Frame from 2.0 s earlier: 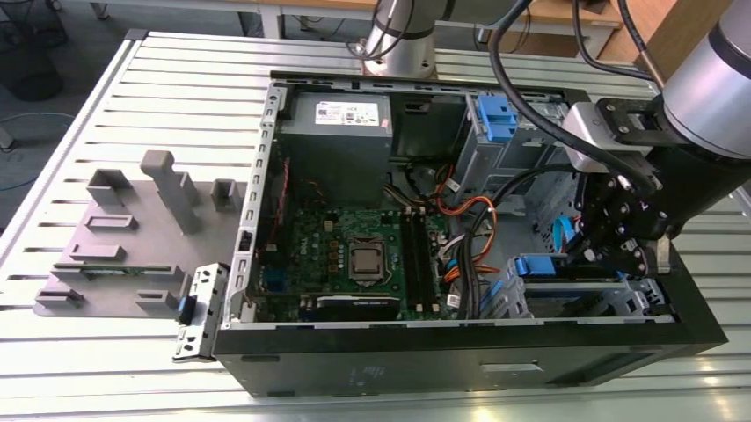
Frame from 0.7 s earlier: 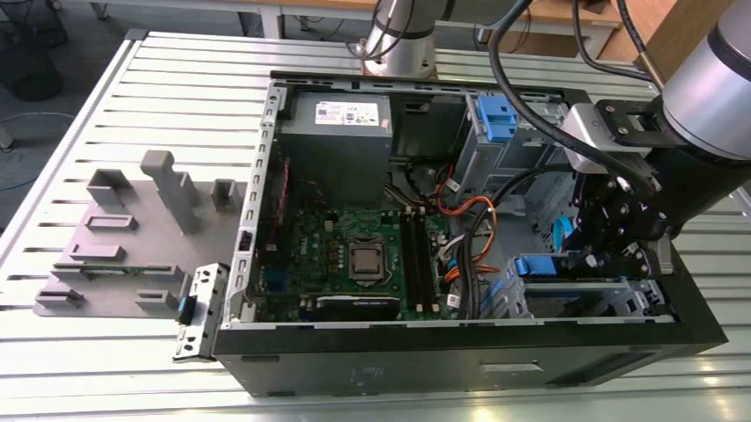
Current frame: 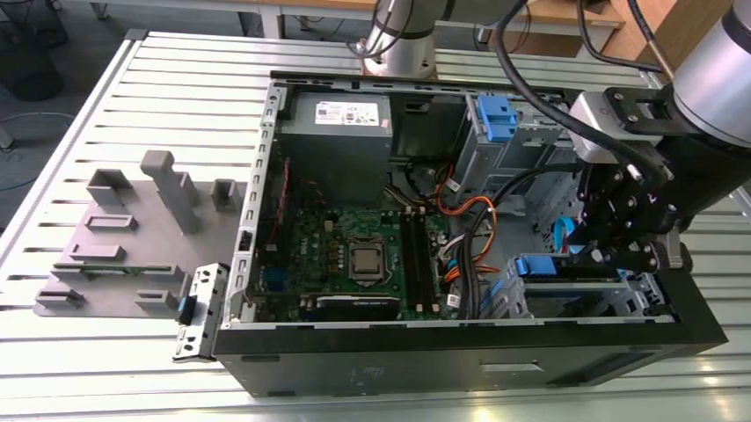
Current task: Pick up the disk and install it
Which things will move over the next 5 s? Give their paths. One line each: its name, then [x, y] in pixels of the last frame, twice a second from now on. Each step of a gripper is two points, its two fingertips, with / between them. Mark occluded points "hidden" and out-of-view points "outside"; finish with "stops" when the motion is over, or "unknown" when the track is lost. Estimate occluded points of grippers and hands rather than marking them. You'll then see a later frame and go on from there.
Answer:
black robot gripper: [573, 253]/[569, 245] [578, 247]/[574, 239] [582, 241]/[578, 233] [583, 241]/[579, 232] [583, 240]/[580, 232] [583, 240]/[580, 232] [585, 239]/[581, 232] stops

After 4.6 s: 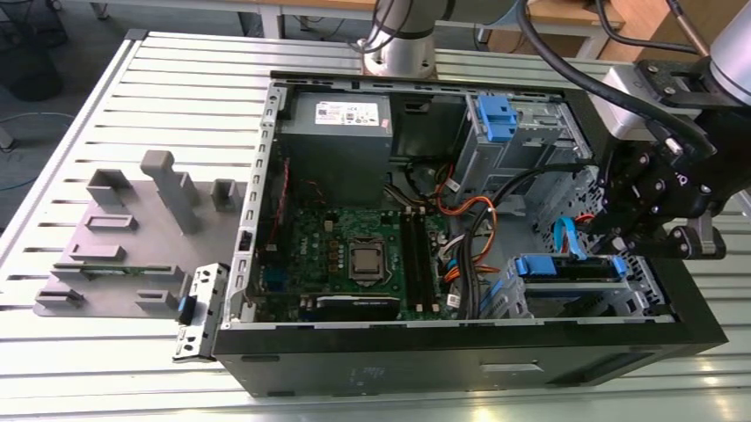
black robot gripper: [590, 237]/[587, 230] [590, 237]/[587, 230] [590, 237]/[587, 230] [590, 237]/[587, 230] [590, 234]/[586, 228] [589, 230]/[586, 224] [588, 225]/[585, 219] [586, 219]/[582, 213] [587, 217]/[584, 211] [591, 216]/[587, 210] [595, 216]/[591, 210]

